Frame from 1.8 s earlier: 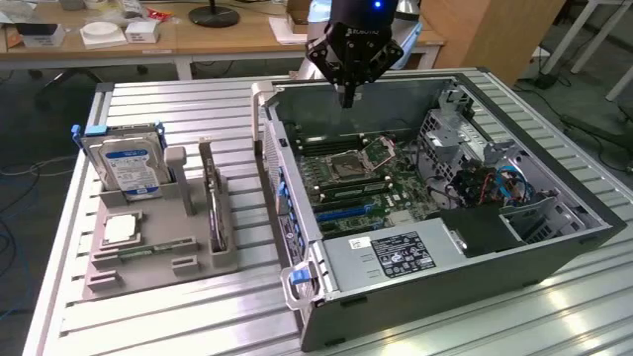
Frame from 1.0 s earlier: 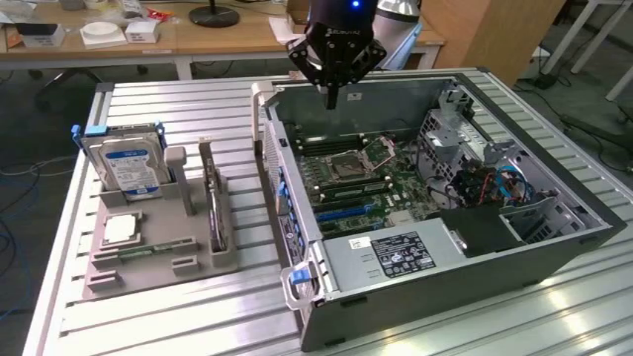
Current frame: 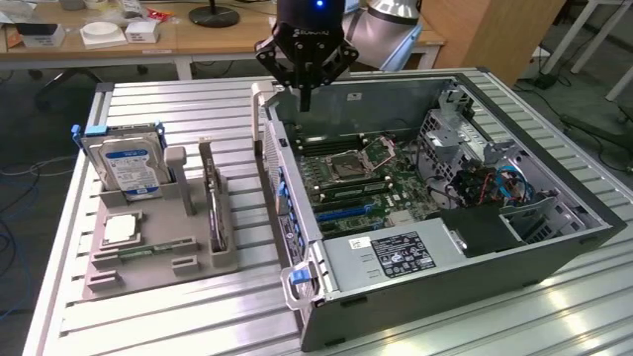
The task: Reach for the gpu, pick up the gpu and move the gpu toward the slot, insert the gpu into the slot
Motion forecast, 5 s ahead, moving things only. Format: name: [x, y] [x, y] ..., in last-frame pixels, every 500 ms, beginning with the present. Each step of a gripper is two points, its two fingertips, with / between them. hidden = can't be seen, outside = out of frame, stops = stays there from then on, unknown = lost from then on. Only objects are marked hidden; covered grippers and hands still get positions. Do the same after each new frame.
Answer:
gripper: [301, 111]/[301, 111] [292, 111]/[291, 111] [284, 112]/[284, 112] [276, 113]/[276, 113] [266, 114]/[266, 114] [256, 115]/[256, 115] [247, 115]/[246, 115] [236, 116]/[236, 116] [225, 117]/[225, 117] [212, 119]/[212, 119] [199, 120]/[199, 120]

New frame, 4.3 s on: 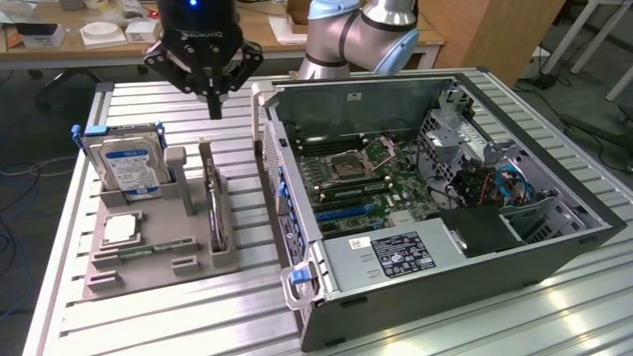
gripper: [217, 118]/[217, 118] [204, 119]/[204, 119] [194, 120]/[193, 120] [190, 121]/[190, 121] [190, 121]/[190, 121] [190, 121]/[190, 121] [196, 120]/[185, 121] [203, 120]/[177, 122] [202, 121]/[176, 124] [202, 127]/[177, 130] [203, 135]/[177, 139]

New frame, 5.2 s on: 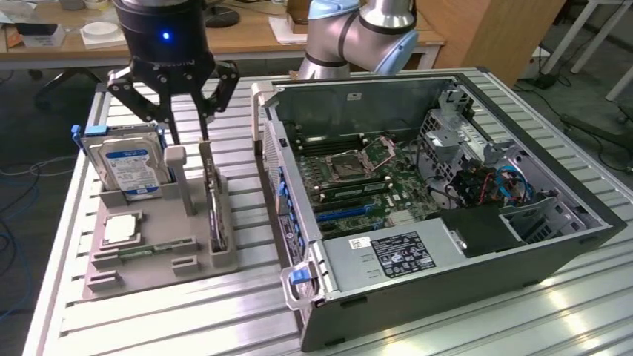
gripper: [204, 138]/[178, 142] [206, 145]/[181, 149] [207, 150]/[182, 154] [208, 156]/[184, 160] [209, 165]/[185, 168] [211, 170]/[186, 174] [212, 175]/[188, 179] [212, 179]/[189, 183] [213, 183]/[190, 187] [216, 186]/[193, 190] [217, 188]/[193, 192]

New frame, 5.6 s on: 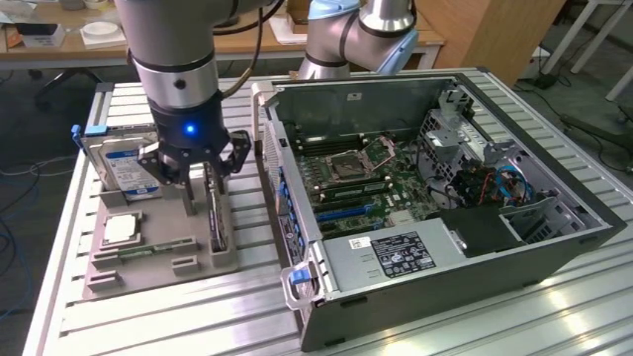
gripper: [220, 192]/[193, 197] [222, 195]/[195, 200] [224, 199]/[197, 204] [224, 202]/[198, 207] [225, 206]/[199, 211] [225, 209]/[200, 214] stops

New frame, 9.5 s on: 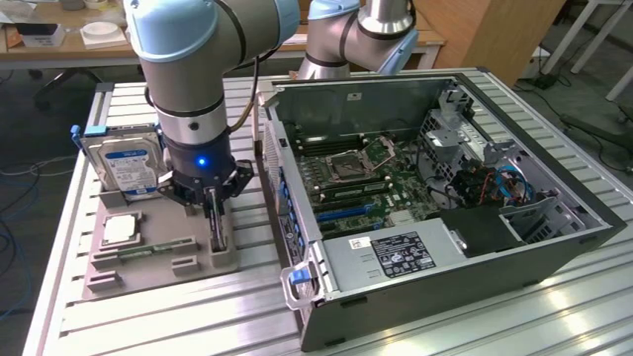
graphics card: [213, 197] [213, 197] [212, 196] [212, 194] [211, 191] [210, 188] [209, 186] stops
gripper: [220, 213]/[209, 215] [220, 213]/[209, 215] [219, 211]/[209, 213] [219, 210]/[208, 212] [219, 207]/[208, 209] [218, 205]/[207, 207] [218, 203]/[207, 205] stops

